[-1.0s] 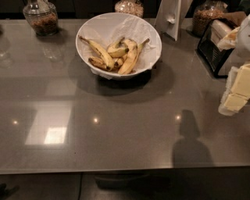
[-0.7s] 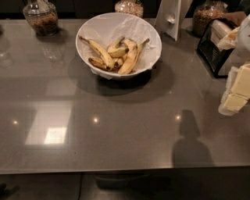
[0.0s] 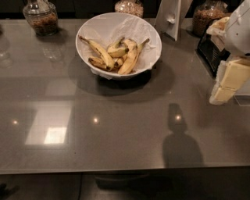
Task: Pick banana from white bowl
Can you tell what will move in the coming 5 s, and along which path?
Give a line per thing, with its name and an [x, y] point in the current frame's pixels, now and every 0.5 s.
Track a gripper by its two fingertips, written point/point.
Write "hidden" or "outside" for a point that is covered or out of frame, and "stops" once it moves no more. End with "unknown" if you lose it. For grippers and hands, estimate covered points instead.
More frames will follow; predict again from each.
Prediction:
robot gripper with cream fingers: [214, 103]/[207, 32] [196, 79]/[180, 11] [183, 55]/[157, 0] [184, 53]/[153, 0] [183, 52]/[149, 0] [165, 51]/[121, 6] [149, 52]/[112, 23] [141, 53]/[114, 36] [145, 54]/[116, 39] [147, 55]/[119, 43] [146, 57]/[120, 45]

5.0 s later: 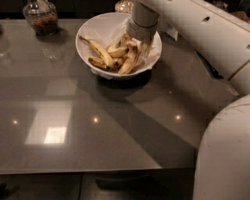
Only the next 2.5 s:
ripe yellow banana: [130, 57] [130, 58] [129, 58] [131, 56] [137, 50] [142, 46]
robot gripper with cream fingers: [146, 57]/[120, 45] [140, 59]/[122, 48] [139, 59]/[123, 49] [142, 54]/[128, 47] [148, 49]/[136, 41] [154, 45]/[142, 37]

